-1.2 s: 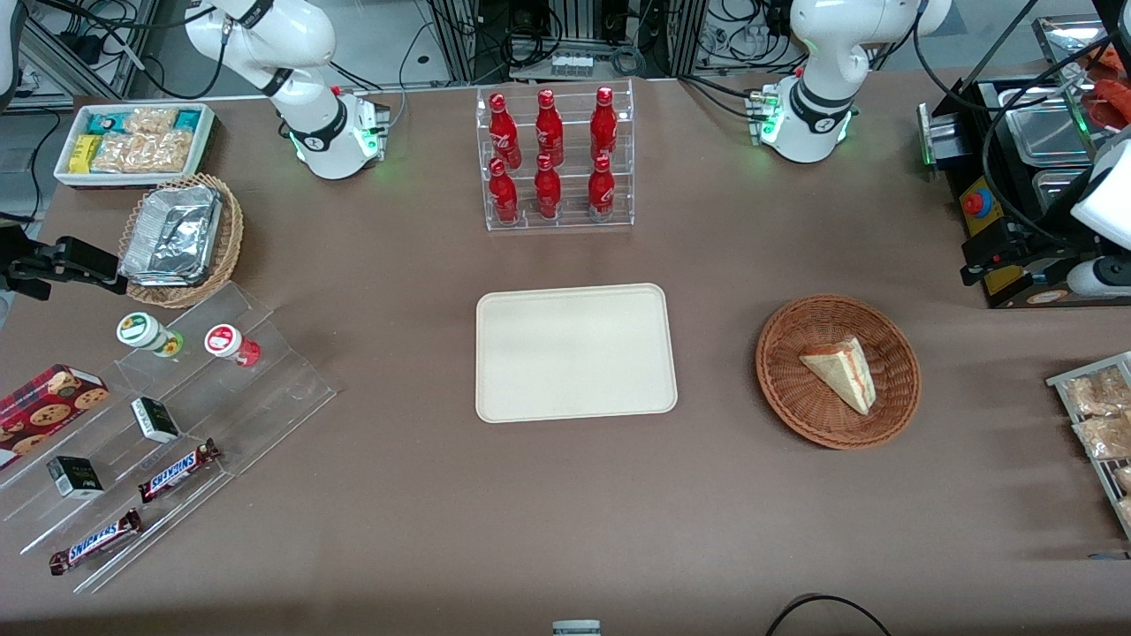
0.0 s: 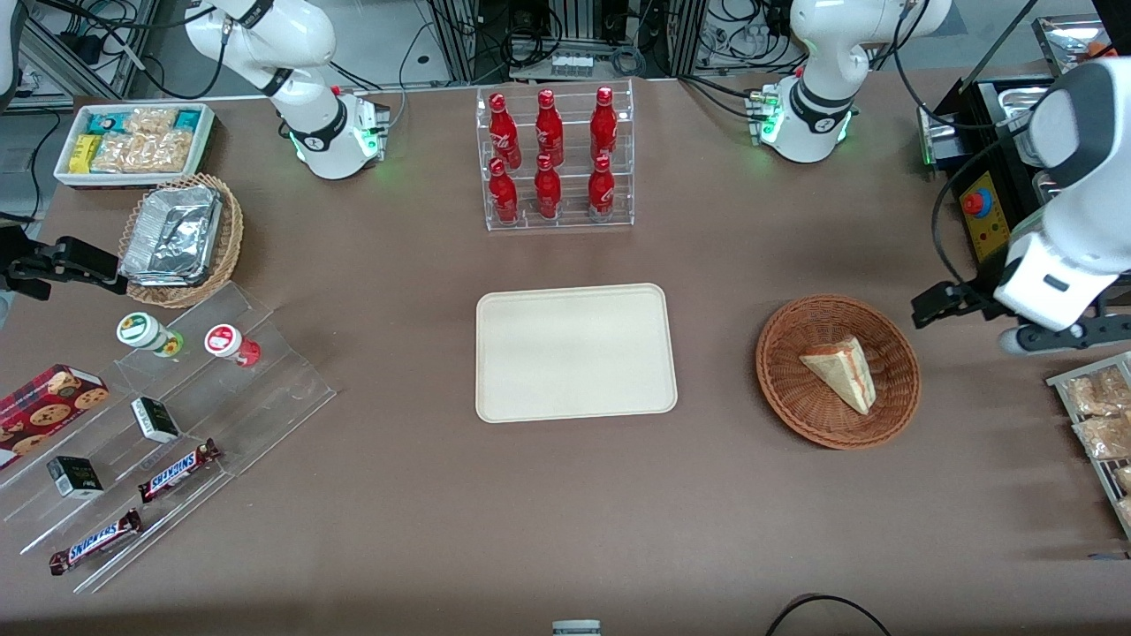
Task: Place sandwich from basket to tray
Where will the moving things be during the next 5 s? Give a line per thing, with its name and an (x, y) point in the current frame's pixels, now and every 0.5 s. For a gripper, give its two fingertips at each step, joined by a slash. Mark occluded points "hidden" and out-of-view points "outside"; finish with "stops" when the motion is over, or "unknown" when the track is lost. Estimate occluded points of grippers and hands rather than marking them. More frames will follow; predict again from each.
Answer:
triangular sandwich: (843, 373) (843, 373) (843, 373) (843, 373) (843, 373) (843, 375) (843, 377) (831, 377) (780, 367) (665, 358) (590, 356)
gripper: (918, 323)/(980, 314) (883, 350)/(933, 329) (844, 358)/(885, 333) (832, 362)/(869, 336) (826, 372)/(861, 345) (823, 372)/(856, 346) (832, 365)/(843, 357) (842, 356)/(848, 352) (780, 344)/(788, 341) (651, 323)/(660, 321) (585, 318)/(594, 318)

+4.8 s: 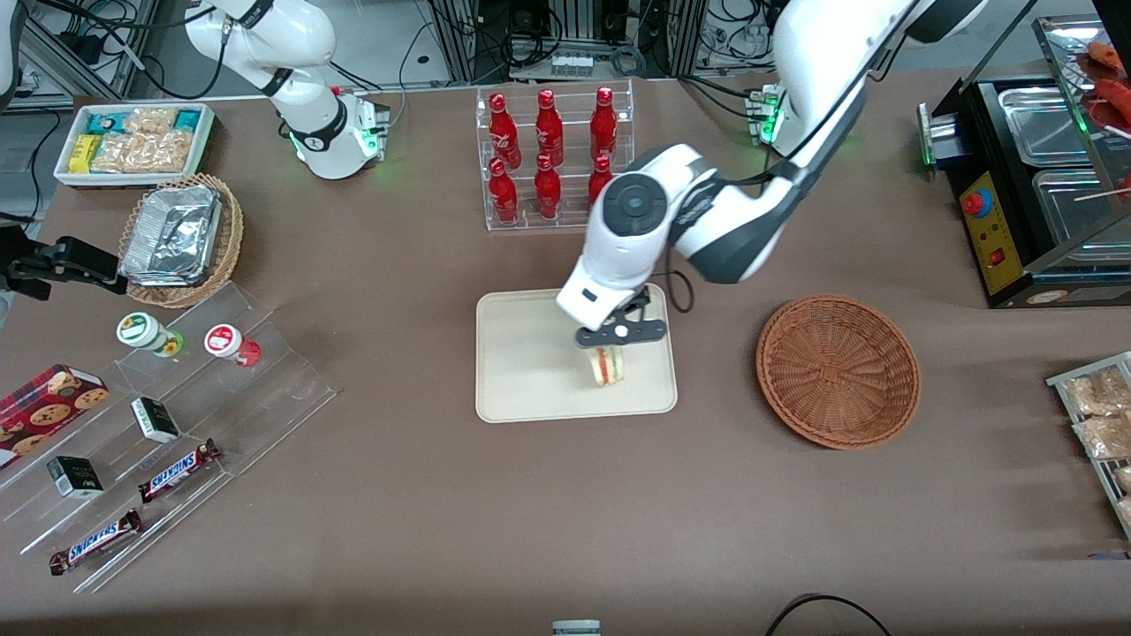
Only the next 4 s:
triangular sandwich: (606, 359) (574, 353) stops
gripper: (598, 320)/(607, 319) (567, 318)/(575, 317) (565, 330)/(573, 330) (562, 329)/(579, 329) (572, 335)/(624, 325) (703, 300)/(763, 276) (809, 290)/(873, 265) (881, 269)/(951, 248) (975, 241)/(1049, 229)

